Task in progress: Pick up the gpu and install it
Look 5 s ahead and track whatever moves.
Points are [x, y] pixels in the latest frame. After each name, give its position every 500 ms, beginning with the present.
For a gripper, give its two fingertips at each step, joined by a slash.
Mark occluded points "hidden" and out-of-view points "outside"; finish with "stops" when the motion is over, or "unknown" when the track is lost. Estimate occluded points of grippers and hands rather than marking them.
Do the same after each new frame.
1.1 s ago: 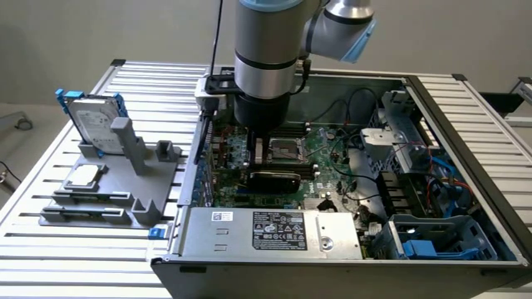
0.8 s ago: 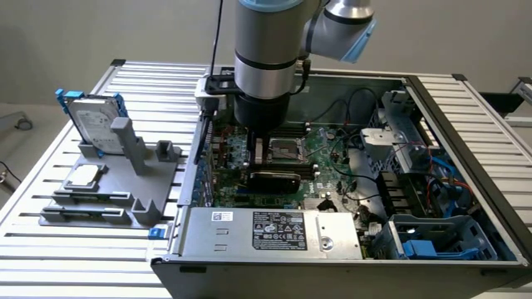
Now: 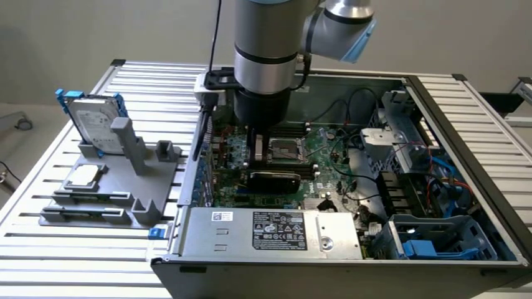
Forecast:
gripper: [255, 164]/[255, 165] [253, 162]/[253, 162] [247, 161]/[247, 162] [238, 161]/[238, 161] [229, 160]/[229, 161] [223, 160]/[223, 161] [221, 163]/[221, 163] stops

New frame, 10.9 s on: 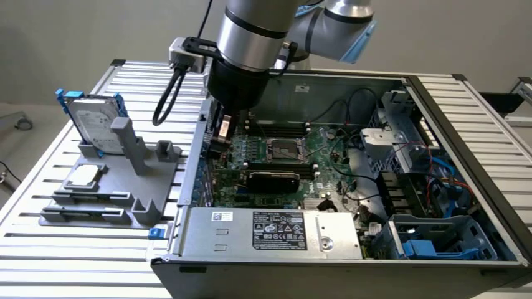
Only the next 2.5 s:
gripper: [214, 156]/[214, 156] [217, 155]/[217, 155] [225, 156]/[224, 156] [234, 158]/[234, 158] [245, 159]/[245, 159] [255, 159]/[255, 159]

